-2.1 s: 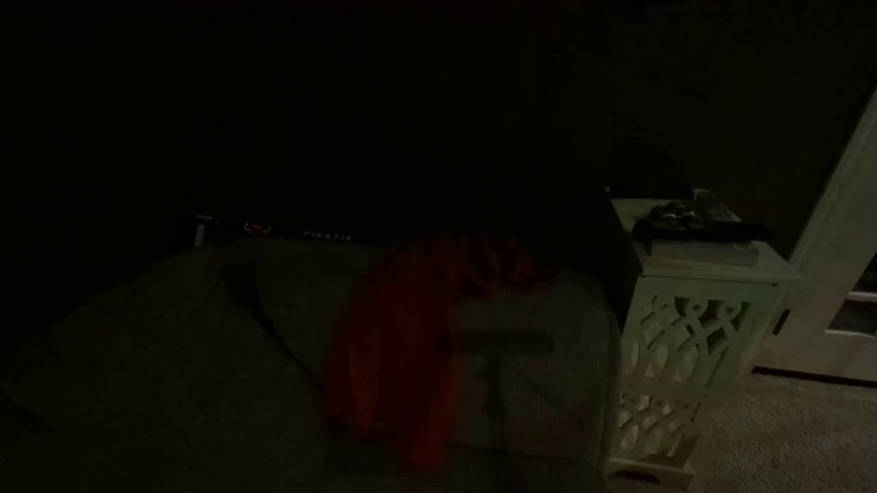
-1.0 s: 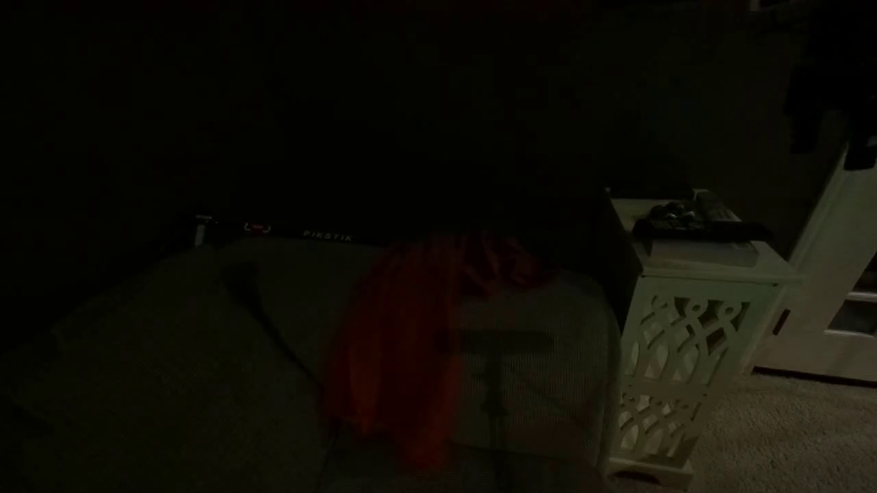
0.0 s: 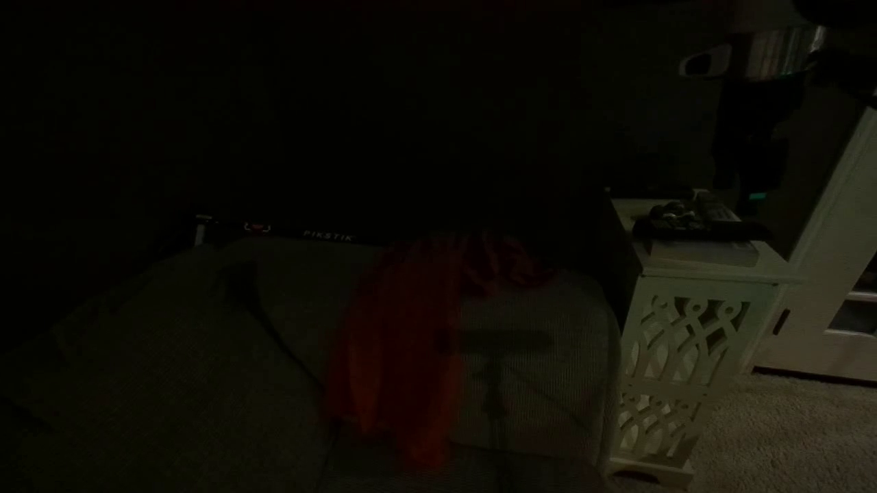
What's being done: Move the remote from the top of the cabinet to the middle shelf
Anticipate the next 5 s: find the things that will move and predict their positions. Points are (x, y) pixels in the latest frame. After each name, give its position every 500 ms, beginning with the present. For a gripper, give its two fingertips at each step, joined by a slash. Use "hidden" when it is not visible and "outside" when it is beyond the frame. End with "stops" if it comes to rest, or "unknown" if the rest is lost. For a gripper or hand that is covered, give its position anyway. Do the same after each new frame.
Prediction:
gripper: (721, 187)/(742, 214) (682, 204)/(686, 229) (679, 208)/(682, 231) (737, 191)/(757, 196) (751, 185)/(774, 187) (757, 173)/(782, 178) (755, 189)/(777, 205) (737, 188)/(751, 208) (713, 206)/(726, 231) (710, 201)/(724, 228) (709, 218)/(726, 245)

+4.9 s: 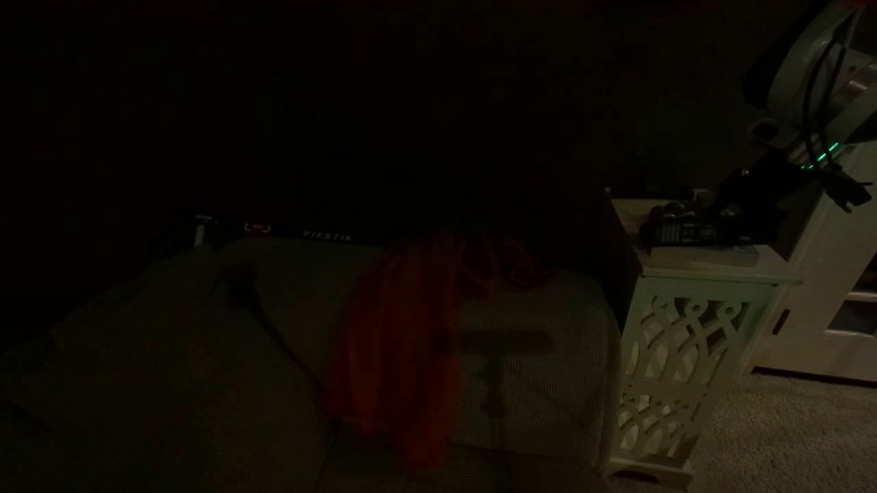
black remote: (707, 233) (709, 230) (710, 227) (712, 223) (710, 223) (710, 222) (710, 222) (698, 221) (690, 216) (698, 204) (732, 193)
paperback book: (699, 242) (699, 242) (699, 241) (699, 241) (699, 241) (699, 241) (699, 241) (695, 240) (688, 238) (681, 237) (678, 237)
gripper: (710, 216)/(727, 244) (708, 215)/(724, 242) (708, 212)/(726, 240) (713, 208)/(735, 236) (703, 206)/(727, 235) (705, 206)/(730, 234) (709, 203)/(737, 230) (701, 207)/(730, 234) (660, 218)/(676, 234) (669, 215)/(676, 223) (720, 183)/(727, 190)

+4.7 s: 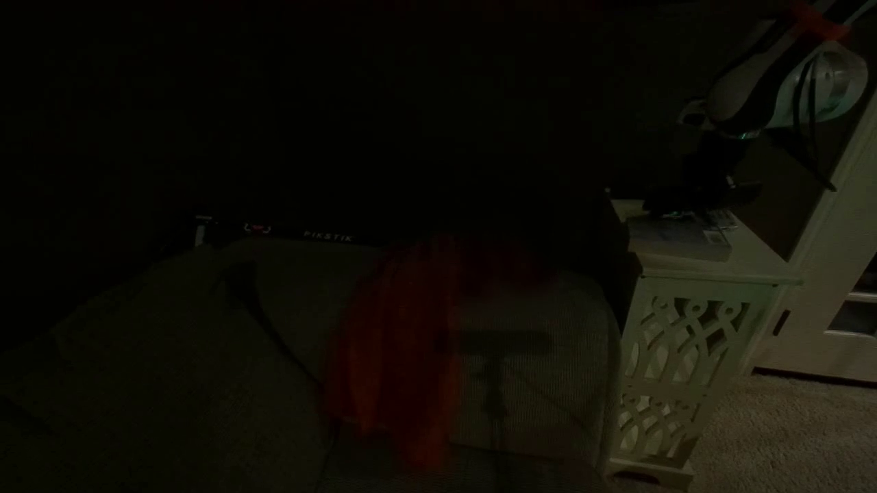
black remote: (702, 199) (758, 188) (793, 203) (817, 230) (831, 276) (837, 301) (837, 303) (833, 305) (828, 316) (833, 324) (844, 324)
gripper: (689, 202)/(695, 209) (744, 186)/(750, 193) (786, 211)/(788, 217) (812, 234)/(808, 239) (803, 280)/(796, 284) (816, 308)/(805, 309) (812, 310)/(801, 310) (817, 308)/(804, 307) (823, 330)/(807, 328) (833, 341)/(816, 337) (858, 337)/(842, 333)

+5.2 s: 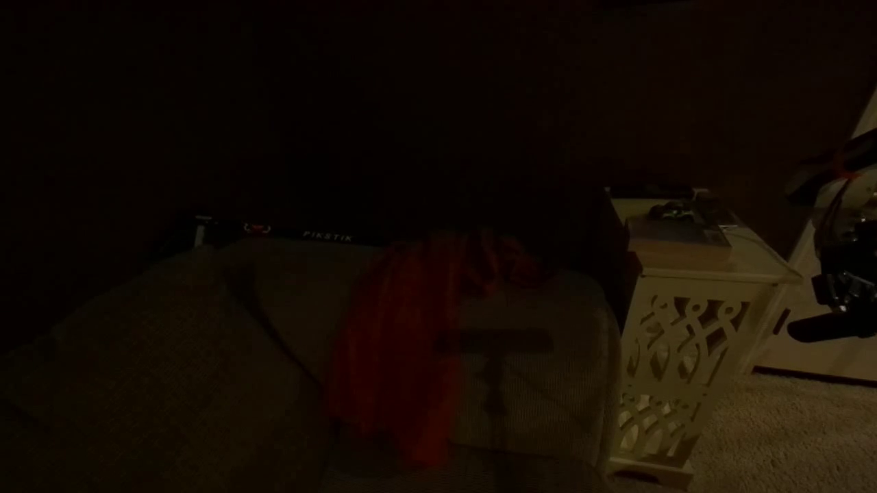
black remote: (848, 323) (848, 323) (848, 323) (830, 326) (824, 330) (800, 339) (774, 341) (758, 338) (734, 332) (711, 329) (702, 336)
gripper: (867, 338)/(853, 333) (874, 338)/(865, 332) (874, 338)/(865, 332) (840, 341)/(832, 334) (803, 340)/(798, 332) (778, 349)/(772, 341) (754, 348)/(748, 340) (743, 346)/(736, 338) (722, 328)/(718, 320) (706, 313)/(704, 306) (706, 325)/(703, 318)

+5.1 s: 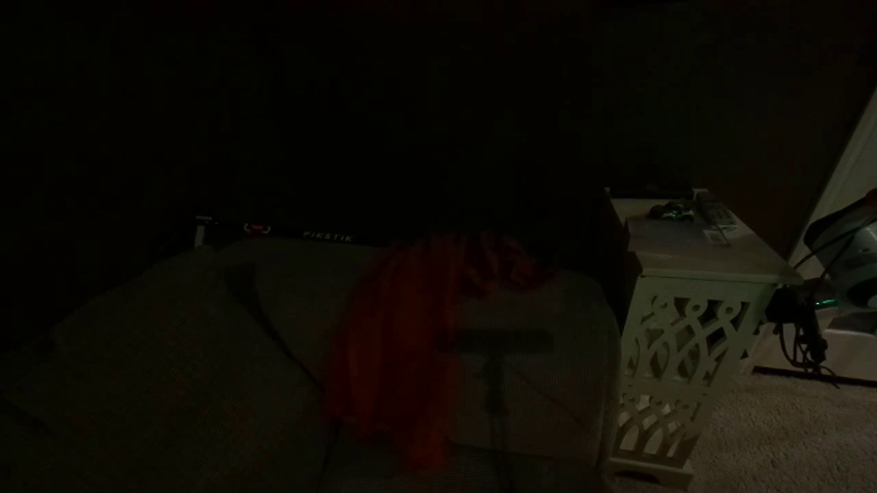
black remote: (700, 338) (692, 344) (685, 349) (682, 352) (679, 354) (678, 356) stops
gripper: (705, 326)/(702, 319) (703, 335)/(698, 327) (698, 337)/(694, 329) (697, 337)/(693, 330) (691, 333)/(687, 325) (686, 329)/(683, 321) (681, 325)/(679, 317) (681, 335)/(677, 323) (687, 347)/(678, 322) (713, 315)/(701, 290) (783, 301)/(761, 279)

